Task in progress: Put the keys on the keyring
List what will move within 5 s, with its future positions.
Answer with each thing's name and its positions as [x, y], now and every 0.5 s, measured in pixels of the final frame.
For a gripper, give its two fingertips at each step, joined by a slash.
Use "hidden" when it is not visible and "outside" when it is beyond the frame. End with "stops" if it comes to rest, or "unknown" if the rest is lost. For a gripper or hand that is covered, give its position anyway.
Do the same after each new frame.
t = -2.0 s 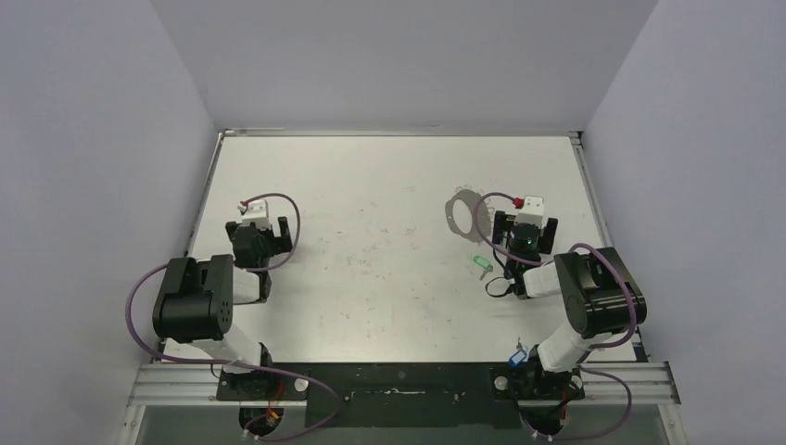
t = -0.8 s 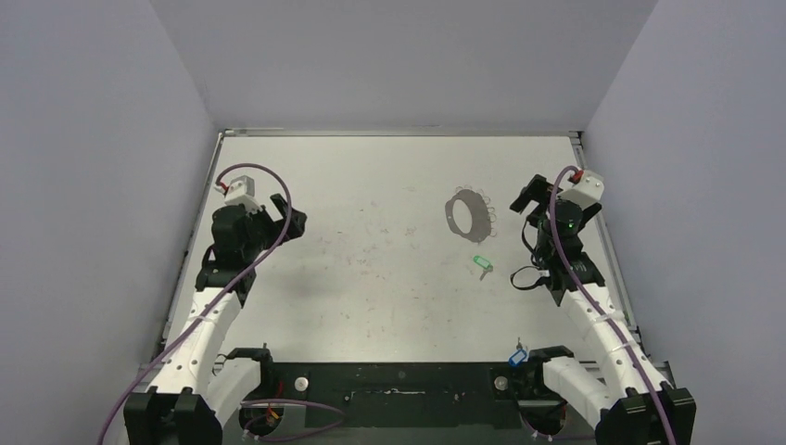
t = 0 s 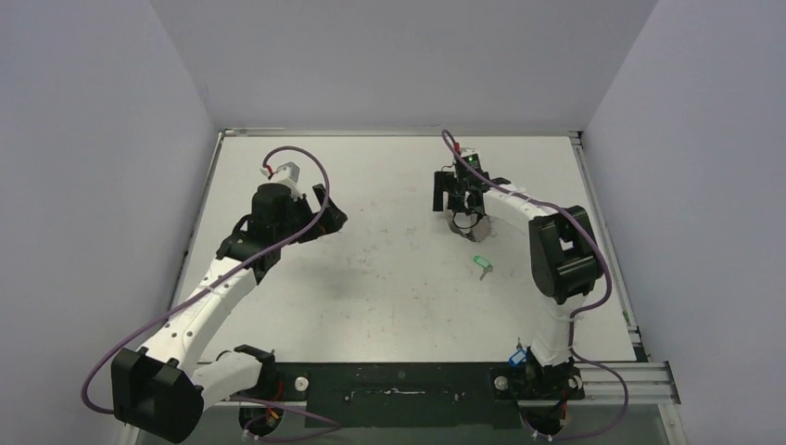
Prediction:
metal keyring plate with small rings: [468, 215] [464, 216] [425, 265] [408, 286] [408, 286] [408, 286] [399, 293] stops
robot's left gripper: [312, 227]/[345, 217] [299, 237]/[333, 226] [306, 241]/[340, 232] [337, 285]/[364, 278] [360, 291]/[381, 284] [372, 278]/[389, 273] [374, 270]/[391, 266] [349, 271]/[371, 269] [341, 300]/[354, 296] [358, 288]/[369, 285] [342, 272]/[355, 271]
robot's right gripper: [436, 208]/[466, 208] [420, 226]/[446, 226] [393, 283]/[420, 280] [418, 274]/[448, 274] [429, 285]/[457, 287] [420, 270]/[445, 270] [420, 285]/[438, 284] [420, 297]/[441, 296] [422, 298]/[442, 298] [408, 295]/[426, 296] [418, 297]/[441, 297]

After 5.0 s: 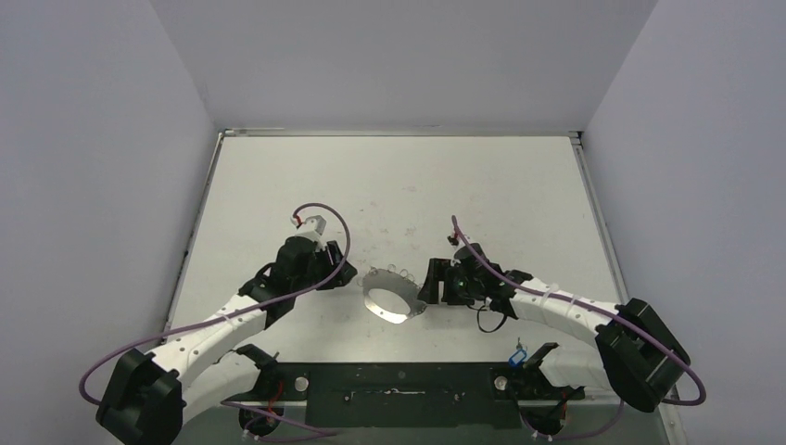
robot's left gripper: [341, 272]/[355, 270] [353, 280]/[368, 280] [355, 277]/[371, 277] [350, 280]/[367, 280] [375, 266]/[388, 269] [371, 280]/[382, 282] [366, 275]/[378, 277] [351, 270]/[364, 271] [347, 275]/[361, 276] [351, 283]/[364, 283] [349, 293]/[361, 293]
robot's right gripper: [419, 298]/[442, 298] [421, 299]/[437, 301] [419, 306]/[429, 307] [431, 302]/[433, 302] [434, 302]/[436, 302] [425, 291]/[427, 291] [423, 285]/[427, 284] [436, 292]/[447, 291] [423, 303]/[437, 304] [412, 289]/[418, 289] [420, 286]/[437, 285]

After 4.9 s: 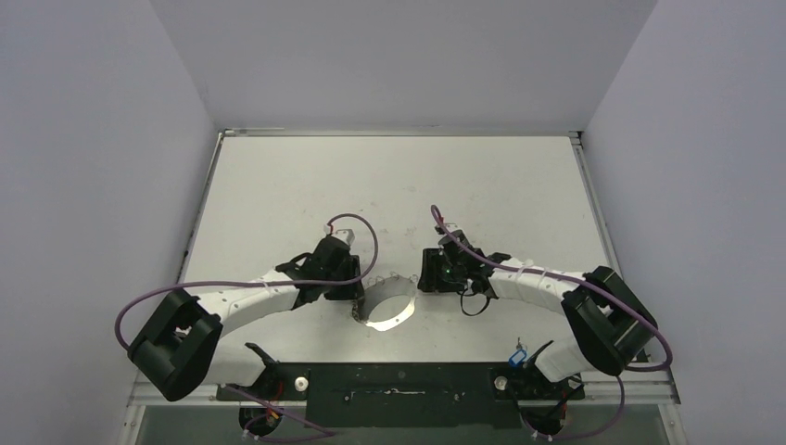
metal keyring plate with small rings: [386, 302] [383, 302] [382, 304] [382, 304] [382, 304] [382, 303] [382, 302] [381, 300] [379, 301] [383, 299] [400, 293]
robot's left gripper: [349, 293]/[362, 293] [341, 288]/[354, 288] [339, 290]/[352, 290] [337, 286]/[350, 287] [334, 276]/[347, 277] [330, 280]/[343, 281] [326, 280]/[339, 280] [326, 279]/[340, 280] [332, 278]/[345, 280] [346, 268]/[356, 273] [362, 267]/[369, 277]
robot's right gripper: [420, 286]/[436, 285] [403, 279]/[420, 278] [401, 279]/[409, 278] [407, 279]/[414, 277] [402, 277]/[424, 271] [399, 283]/[416, 276] [411, 278]/[413, 277] [407, 278]/[409, 277] [398, 267]/[400, 266] [399, 276]/[400, 274] [403, 275]/[404, 273]

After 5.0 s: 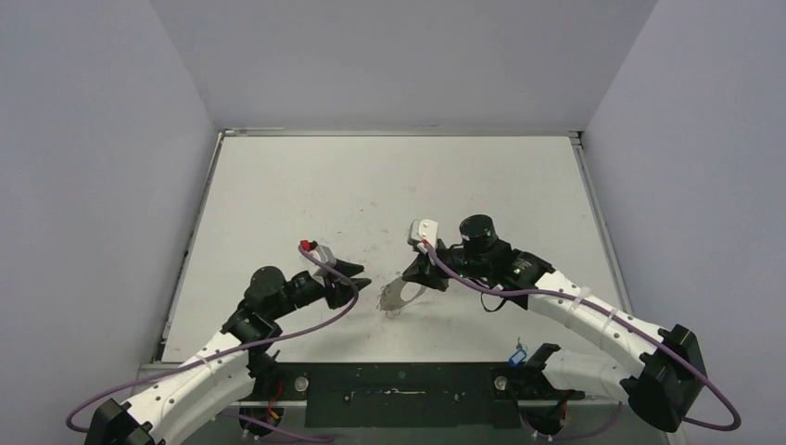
robot's left gripper: [364, 268]/[370, 278] [382, 277]/[384, 291] [393, 279]/[395, 293] [394, 278]/[396, 286] [396, 279]/[397, 282] [399, 279]/[399, 286] [397, 280]/[397, 283] [392, 275]/[392, 278] [390, 279]/[391, 282] [388, 272]/[389, 280] [374, 275]/[379, 295]
robot's right gripper: [403, 276]/[403, 274] [398, 283]/[399, 280] [397, 286]/[398, 283] [397, 286]/[398, 284] [398, 287]/[398, 285] [398, 288]/[398, 286] [400, 286]/[400, 282] [401, 281]/[405, 260] [391, 287]/[393, 274] stops

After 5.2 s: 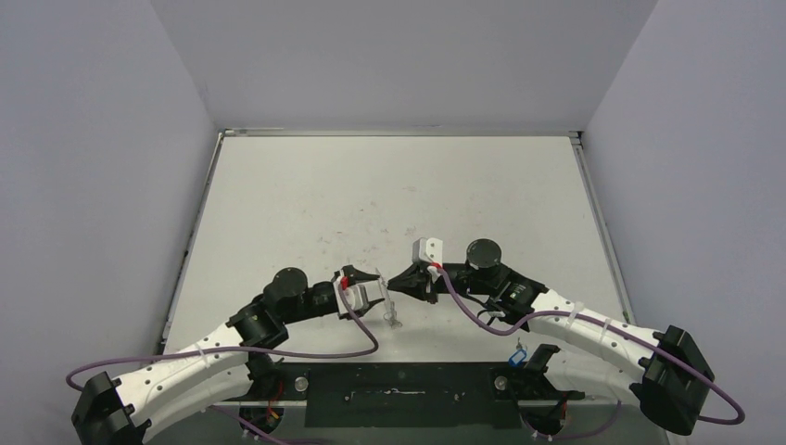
robot's left gripper: [380, 277]/[385, 297] [386, 281]/[387, 288] [387, 284]/[388, 287] [389, 284]/[390, 287] [387, 285]/[388, 288] [379, 284]/[379, 287] [374, 288]/[374, 291] [382, 287]/[382, 290] [390, 287]/[390, 290] [391, 289]/[391, 292] [388, 293]/[388, 296]
robot's right gripper: [387, 285]/[387, 283] [387, 286]/[387, 284] [388, 286]/[388, 284] [389, 289]/[389, 286] [389, 290]/[390, 280] [393, 296]/[396, 267] [396, 301]/[400, 271] [405, 308]/[410, 278] [411, 307]/[417, 277] [411, 310]/[418, 277] [406, 310]/[411, 282]

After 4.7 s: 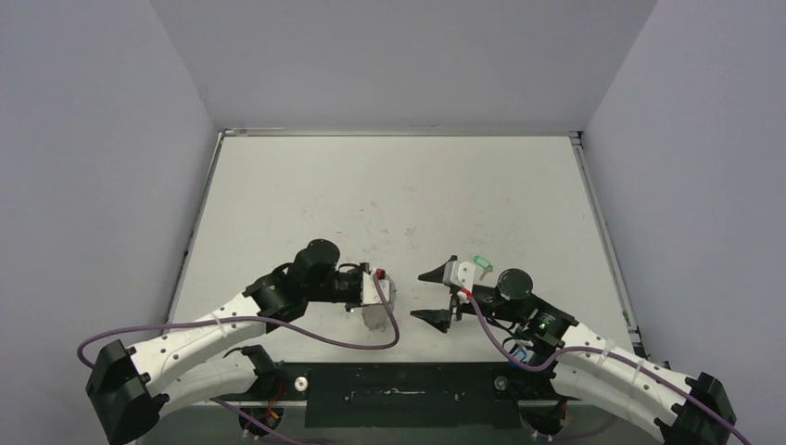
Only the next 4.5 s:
robot's right gripper: [410, 311]/[417, 278] [399, 307]/[402, 285] [390, 301]/[391, 290] [387, 299]/[388, 292] [387, 297]/[387, 295] [387, 296]/[388, 293] [387, 296]/[387, 293] [388, 295]/[389, 292] [392, 298]/[396, 274] [387, 297]/[389, 282]

